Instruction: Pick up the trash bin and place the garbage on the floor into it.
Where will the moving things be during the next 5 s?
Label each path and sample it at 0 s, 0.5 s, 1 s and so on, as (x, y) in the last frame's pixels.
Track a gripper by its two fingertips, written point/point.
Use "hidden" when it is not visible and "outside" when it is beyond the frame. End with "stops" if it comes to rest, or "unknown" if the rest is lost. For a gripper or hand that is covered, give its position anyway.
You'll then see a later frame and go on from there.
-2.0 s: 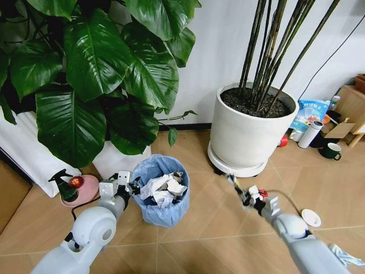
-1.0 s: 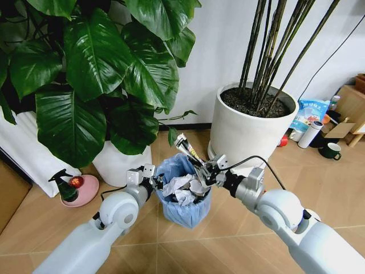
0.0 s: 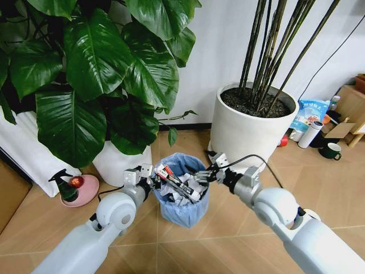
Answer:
trash bin with blue liner: (181, 190) (171, 192) (168, 194) (168, 195) (169, 195) (169, 195) (168, 194) (167, 193) stops
long printed package: (177, 183) (168, 186) (165, 189) (165, 190) (165, 190) (166, 190) (165, 189) (164, 188) stops
crumpled red wrapper: hidden (259, 196) (258, 197) (250, 197) (236, 197) (222, 197) (221, 194) (220, 190) (219, 187) (218, 185) (217, 183)
round white lid: (311, 217) (311, 217) (310, 218) (301, 219) (286, 219) (271, 219) stops
light blue face mask: hidden (344, 257) (344, 258) (332, 259) (314, 259) (296, 260) (296, 260) (297, 260) (297, 260) hidden hidden
robot's left gripper: (159, 174)/(159, 174) (149, 177)/(150, 177) (146, 180)/(146, 180) (147, 180)/(147, 180) (147, 182)/(147, 182) (147, 181)/(147, 181) (146, 179)/(146, 179) stops
robot's right gripper: (208, 149)/(191, 162) (247, 156)/(226, 166) (258, 175)/(236, 181) (267, 176)/(245, 182) (270, 179)/(247, 184) (270, 183)/(249, 188) (256, 196)/(240, 200) (232, 192)/(217, 194) (228, 196)/(213, 197) (232, 189)/(217, 193) (225, 178)/(211, 183)

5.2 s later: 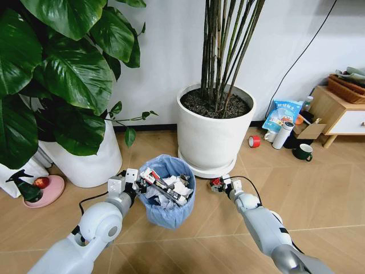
trash bin with blue liner: (167, 191) (167, 190) (168, 190) (168, 190) (170, 191) (172, 192) (175, 192) (178, 191) (181, 190) (180, 188) (173, 191)
long printed package: (164, 186) (165, 185) (165, 185) (165, 185) (167, 186) (169, 186) (172, 186) (175, 185) (179, 184) (175, 181) (170, 183)
crumpled red wrapper: (217, 183) (217, 182) (217, 182) (217, 182) (226, 188) (221, 168) (217, 152) hidden hidden hidden hidden
robot's left gripper: (146, 177)/(146, 177) (146, 176)/(146, 176) (147, 175)/(147, 175) (147, 175)/(147, 175) (149, 176)/(149, 176) (150, 179)/(150, 179) (156, 177)/(156, 177) (163, 174)/(163, 174) (164, 174)/(164, 174) (155, 172)/(155, 172) (151, 175)/(151, 175)
robot's right gripper: (224, 178)/(211, 183) (222, 181)/(213, 184) (219, 182)/(216, 183) (220, 187)/(218, 187) (229, 193)/(226, 194) (234, 182)/(231, 183) (215, 155)/(212, 157) (193, 166)/(190, 169) (197, 162)/(186, 171) (232, 150)/(212, 160) (256, 159)/(234, 166)

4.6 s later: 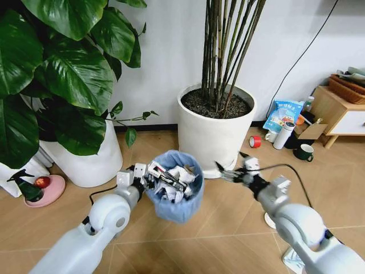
trash bin with blue liner: (175, 186) (172, 192) (172, 196) (172, 199) (173, 201) (173, 203) (174, 204) (174, 201) (173, 199) (174, 197) (174, 195)
long printed package: (169, 178) (170, 184) (169, 189) (170, 192) (170, 193) (171, 195) (171, 196) (171, 193) (171, 191) stops
round white lid: (273, 219) (273, 219) (273, 219) (258, 220) (252, 220) (252, 220) (252, 220) (252, 220) (251, 220) (251, 216) (252, 206)
light blue face mask: (297, 260) (297, 260) (297, 260) (280, 261) (273, 261) stops
robot's left gripper: (153, 174)/(153, 174) (150, 176)/(150, 176) (150, 180)/(150, 180) (149, 183)/(149, 183) (150, 184)/(150, 184) (151, 188)/(151, 188) (151, 186)/(151, 186) (152, 185)/(152, 185) (151, 182)/(151, 182) stops
robot's right gripper: (241, 154)/(220, 163) (258, 160)/(235, 166) (278, 170)/(254, 174) (283, 173)/(259, 177) (295, 194)/(273, 197) (283, 214)/(267, 220) (278, 217)/(261, 221) (272, 214)/(256, 218) (265, 214)/(251, 217) (260, 216)/(252, 217) (255, 217)/(255, 217)

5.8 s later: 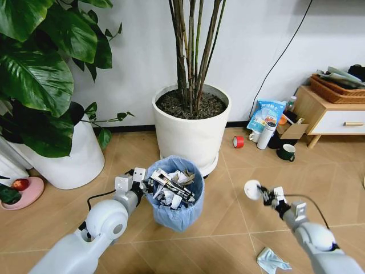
trash bin with blue liner: (176, 193) (178, 191) (187, 188) (187, 189) (184, 189) (175, 190) stops
long printed package: (173, 186) (176, 183) (185, 179) (185, 180) (182, 181) (172, 182) (173, 182) stops
round white lid: (253, 190) (231, 146) (205, 156) (193, 168) (196, 174) (186, 175) (187, 175) stops
light blue face mask: (273, 261) (273, 261) (273, 261) (273, 261) (273, 261) (273, 261) (273, 261) (273, 261) (271, 261) (268, 256) (265, 250)
robot's left gripper: (153, 177)/(153, 177) (156, 174)/(157, 174) (166, 170)/(166, 170) (166, 172)/(166, 172) (162, 173)/(162, 173) (151, 173)/(151, 173) (153, 172)/(153, 172) (154, 174)/(154, 174) stops
robot's right gripper: (258, 186)/(258, 186) (237, 142)/(237, 142) (208, 150)/(208, 150) (199, 157)/(194, 162) (219, 148)/(203, 160) (259, 175)/(239, 184) (289, 217)/(272, 229) (291, 256)/(276, 269) (279, 260)/(264, 271) (274, 257)/(261, 266) (267, 256)/(263, 258)

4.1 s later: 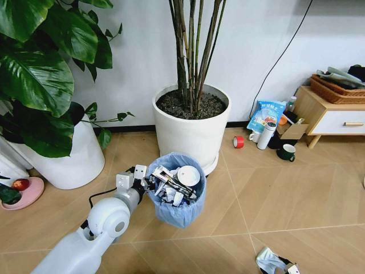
trash bin with blue liner: (177, 190) (177, 190) (177, 191) (177, 191) (179, 192) (184, 191) (183, 190) (183, 188) (179, 187) (171, 188) (166, 192)
long printed package: (175, 183) (175, 184) (174, 184) (174, 184) (177, 184) (182, 183) (181, 182) (181, 180) (176, 179) (168, 181) (163, 185)
round white lid: (189, 176) (189, 177) (189, 178) (189, 178) (191, 177) (196, 176) (194, 175) (194, 173) (190, 173) (182, 174) (178, 177)
light blue face mask: (271, 261) (267, 255) (265, 244) (263, 206) (234, 151) (200, 149) (182, 159) (181, 175) (177, 188) (169, 192) (165, 197)
robot's left gripper: (155, 174)/(155, 174) (154, 174)/(154, 174) (155, 175)/(155, 175) (154, 175)/(154, 175) (158, 174)/(158, 174) (163, 174)/(163, 174) (162, 173)/(162, 173) (162, 171)/(163, 171) (159, 171)/(160, 171) (149, 173)/(149, 173) (140, 180)/(140, 180)
robot's right gripper: (278, 259)/(262, 270) (271, 257)/(260, 264) (267, 255)/(264, 257) (270, 210)/(269, 211) (233, 156)/(232, 156) (198, 154)/(197, 154) (186, 164)/(183, 167) (189, 161)/(177, 173) (212, 147)/(194, 159) (246, 148)/(224, 155) (261, 157)/(237, 162)

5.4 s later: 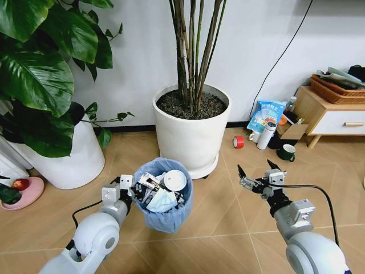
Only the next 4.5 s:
trash bin with blue liner: (163, 195) (163, 196) (165, 195) (164, 195) (164, 194) (164, 194) (164, 194) (163, 193) (158, 194) (141, 195)
long printed package: (160, 188) (160, 190) (161, 190) (160, 189) (160, 188) (160, 188) (160, 187) (159, 187) (154, 188) (136, 190)
round white lid: (175, 180) (175, 182) (177, 182) (177, 181) (176, 180) (176, 179) (176, 179) (175, 179) (169, 180) (149, 179)
light blue face mask: (162, 201) (162, 203) (164, 202) (164, 202) (163, 201) (163, 200) (163, 200) (162, 199) (158, 200) (143, 197)
robot's left gripper: (140, 181)/(141, 181) (140, 183)/(140, 183) (142, 182)/(142, 182) (142, 183)/(142, 183) (142, 180)/(142, 180) (141, 181)/(141, 181) (142, 180)/(142, 180) (141, 180)/(141, 180) (138, 181)/(138, 181) (116, 189)/(116, 189)

